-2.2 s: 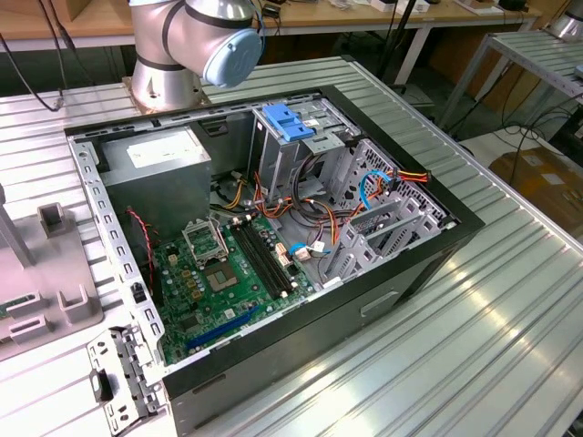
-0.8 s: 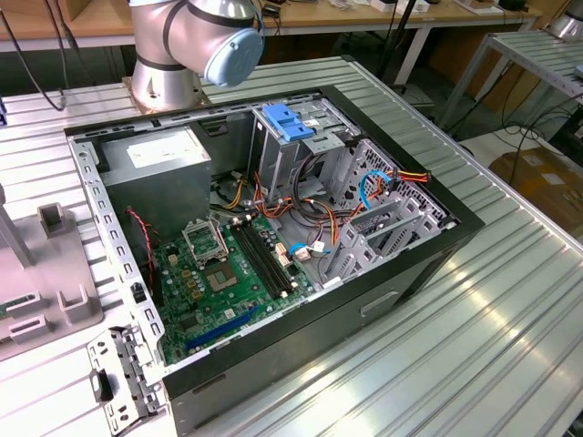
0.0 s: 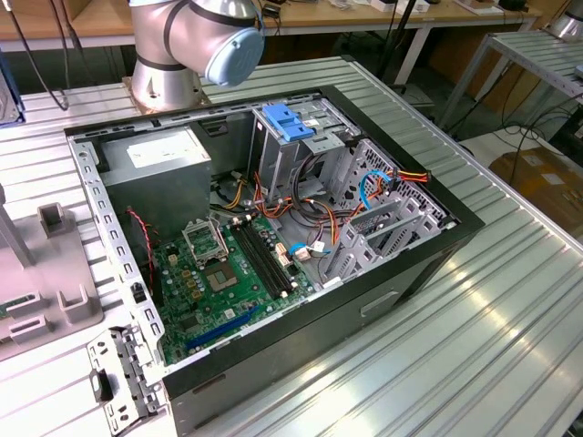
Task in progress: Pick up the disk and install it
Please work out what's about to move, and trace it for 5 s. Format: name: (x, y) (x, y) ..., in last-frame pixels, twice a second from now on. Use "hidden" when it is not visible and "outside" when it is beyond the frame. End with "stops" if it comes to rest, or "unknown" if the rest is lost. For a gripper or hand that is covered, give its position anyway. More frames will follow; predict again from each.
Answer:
hard disk in blue caddy: (5, 91) (8, 84) (10, 76) (12, 69) (15, 64) (18, 62) (21, 60) (25, 58) (29, 58) (33, 56) (36, 56)

